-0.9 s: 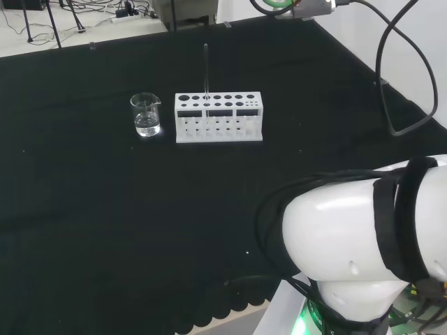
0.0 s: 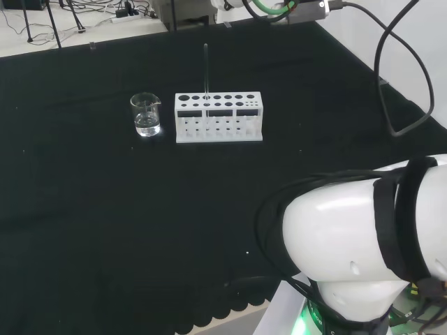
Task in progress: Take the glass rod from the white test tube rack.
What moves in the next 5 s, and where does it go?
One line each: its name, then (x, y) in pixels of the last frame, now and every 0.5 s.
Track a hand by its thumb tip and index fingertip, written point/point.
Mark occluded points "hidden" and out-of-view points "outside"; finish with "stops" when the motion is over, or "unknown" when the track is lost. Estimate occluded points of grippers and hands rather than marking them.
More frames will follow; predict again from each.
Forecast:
robot hand: outside outside outside outside outside (224, 21)/(184, 17) (226, 32)/(186, 28) (232, 44)/(193, 40) (235, 52)/(197, 47) (236, 58)/(198, 54) (230, 61)/(194, 57)

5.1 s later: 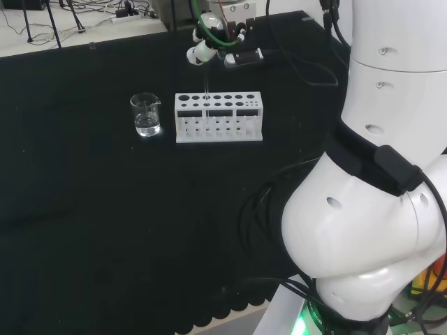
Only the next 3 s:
clear glass rod: (207, 88) (207, 88) (205, 87) (205, 81) (206, 65) (207, 51) (207, 39)
robot hand: (228, 61)/(193, 57) (225, 64)/(205, 63) (220, 63)/(201, 59) (221, 57)/(203, 52) (224, 42)/(205, 35) (224, 26)/(204, 18) (225, 13)/(203, 5)

